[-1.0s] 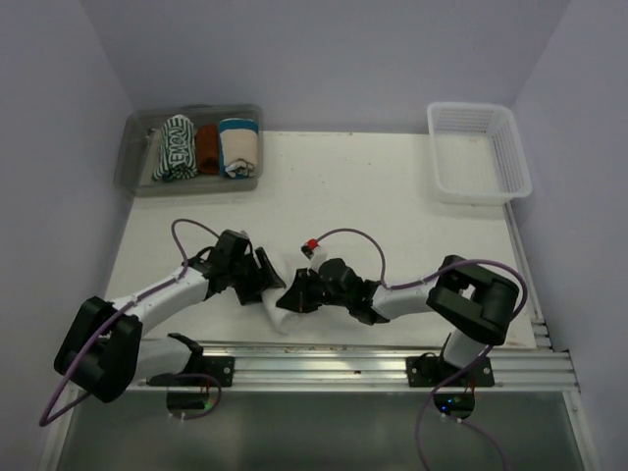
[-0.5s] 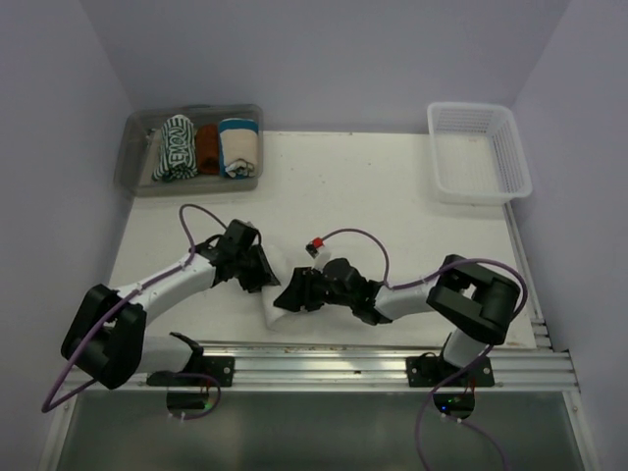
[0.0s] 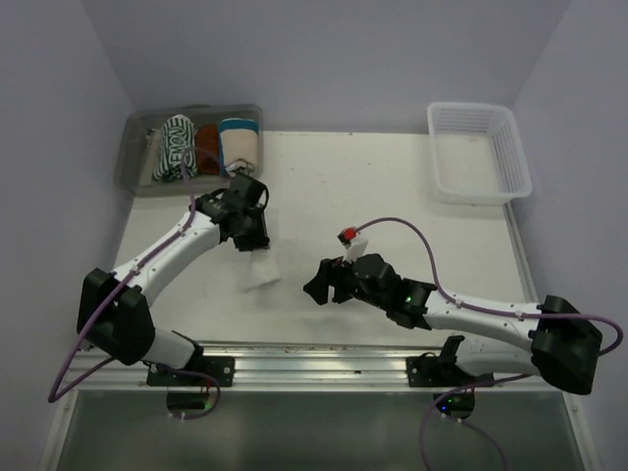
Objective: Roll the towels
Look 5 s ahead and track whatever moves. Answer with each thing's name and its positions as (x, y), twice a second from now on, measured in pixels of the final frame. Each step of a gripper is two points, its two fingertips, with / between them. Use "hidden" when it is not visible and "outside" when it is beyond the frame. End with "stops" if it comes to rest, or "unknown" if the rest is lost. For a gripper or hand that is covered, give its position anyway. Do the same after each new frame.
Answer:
white rolled towel: (261, 251) (230, 214) (199, 176) (169, 145) (153, 143) (145, 143) (149, 151) (152, 155) (151, 157) (150, 158) hidden
robot's left gripper: (260, 249)/(267, 247) (246, 208)/(254, 207) (209, 151)/(217, 150) (159, 143)/(168, 141) (148, 143)/(156, 142) (132, 140)/(139, 138) (149, 161)/(156, 161) (154, 167)/(161, 167) (150, 166)/(163, 166) (142, 164)/(167, 163) (131, 130)/(157, 128)
robot's right gripper: (304, 287)/(325, 280) (319, 290)/(341, 283) (315, 286)/(336, 280) (316, 292)/(338, 286) (306, 290)/(329, 283) (300, 290)/(323, 282) stops

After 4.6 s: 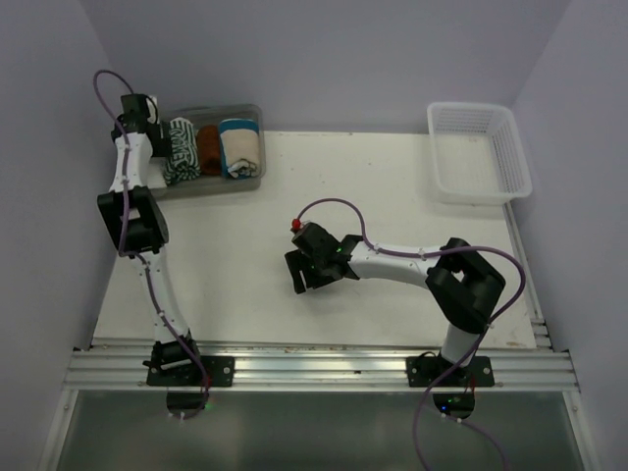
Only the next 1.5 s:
robot's left gripper: (140, 156)/(165, 155) (137, 134)/(163, 130) (165, 162)/(194, 155) (200, 201)/(230, 195)
robot's right gripper: (297, 289)/(318, 281) (296, 289)/(318, 281) (301, 255)/(333, 243) (361, 221)/(402, 215)

